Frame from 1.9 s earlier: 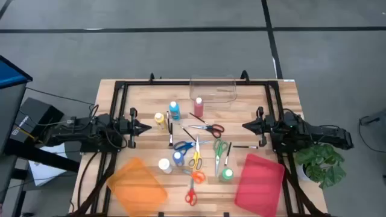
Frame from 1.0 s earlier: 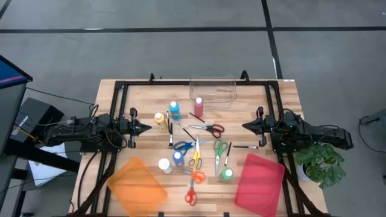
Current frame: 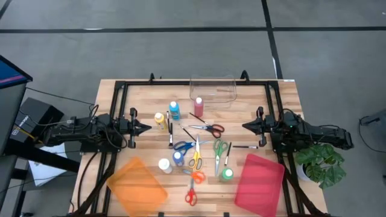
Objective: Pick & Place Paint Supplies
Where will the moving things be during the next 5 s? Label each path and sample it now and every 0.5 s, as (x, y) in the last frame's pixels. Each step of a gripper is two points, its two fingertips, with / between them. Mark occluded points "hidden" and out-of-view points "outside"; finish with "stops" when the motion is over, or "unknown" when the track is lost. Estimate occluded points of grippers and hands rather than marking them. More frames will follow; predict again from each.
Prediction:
robot's left gripper: (152, 127)/(152, 127) (152, 128)/(152, 128) (152, 127)/(152, 127) (150, 124)/(150, 124) (152, 109)/(152, 109) (161, 104)/(163, 109) (157, 96)/(162, 107) (157, 98)/(163, 107) (158, 99)/(163, 108) (159, 103)/(164, 112) (159, 108)/(163, 118)

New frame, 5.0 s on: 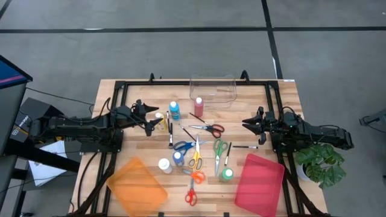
yellow paint bottle: (160, 121) (160, 121) (161, 120) (162, 120) (164, 119) (167, 119) (168, 121) (167, 132) (164, 142) (158, 155) (149, 170)
robot's left gripper: (159, 108)/(163, 118) (158, 109)/(162, 118) (160, 112)/(162, 117) (161, 112)/(162, 116) (162, 108)/(163, 112) (163, 107)/(165, 111) (165, 111)/(165, 115) (165, 125)/(165, 130) (161, 134)/(159, 139) (155, 146)/(152, 151) (144, 162)/(141, 168)

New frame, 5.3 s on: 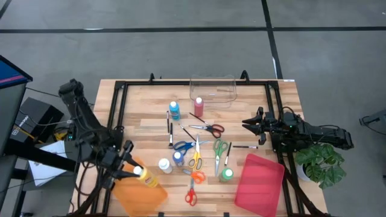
yellow paint bottle: (146, 177) (148, 181) (150, 185) (153, 189) stops
robot's left gripper: (143, 169)/(141, 175) (149, 180)/(146, 186) (153, 182)/(152, 189) (152, 183)/(151, 190) (152, 182)/(152, 188) (153, 181)/(152, 187) (153, 182)/(153, 189) (154, 181)/(154, 189) (154, 181)/(152, 195) (147, 165)/(144, 181) (163, 154)/(160, 169)

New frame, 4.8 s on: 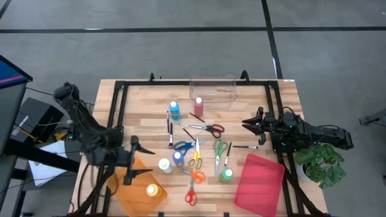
white paint bottle: (165, 166) (165, 166) (165, 166) (165, 166) (165, 166) (166, 166) (166, 166) (167, 165) (165, 164) (159, 165) (154, 167)
robot's left gripper: (156, 153)/(154, 169) (165, 161)/(161, 175) (168, 159)/(165, 172) (166, 157)/(163, 170) (167, 157)/(164, 168) (167, 159)/(164, 169) (167, 161)/(165, 166) (167, 160)/(166, 165) (164, 155)/(162, 161) (157, 157)/(155, 163) (152, 162)/(149, 168)

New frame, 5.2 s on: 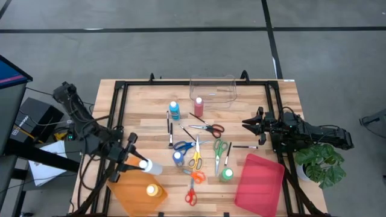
white paint bottle: (151, 167) (140, 178) (129, 189) (132, 203) (138, 204) (138, 205) (137, 206) (137, 208) stops
robot's left gripper: (148, 162)/(145, 168) (136, 168)/(132, 175) (126, 182)/(122, 189) (129, 200)/(125, 208) (138, 201)/(135, 208) (137, 203)/(133, 209) (136, 204)/(132, 210) (137, 207)/(132, 213) stops

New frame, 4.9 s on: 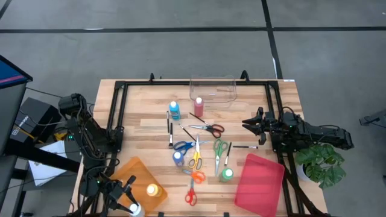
robot's left gripper: (138, 208)/(133, 214) (138, 206)/(134, 212) (139, 205)/(133, 213) (138, 201)/(131, 211) (147, 157)/(145, 171) (174, 138)/(171, 153) (183, 148)/(179, 161) (182, 151)/(177, 163) (183, 153)/(179, 164) (183, 152)/(179, 163) (182, 155)/(180, 161)

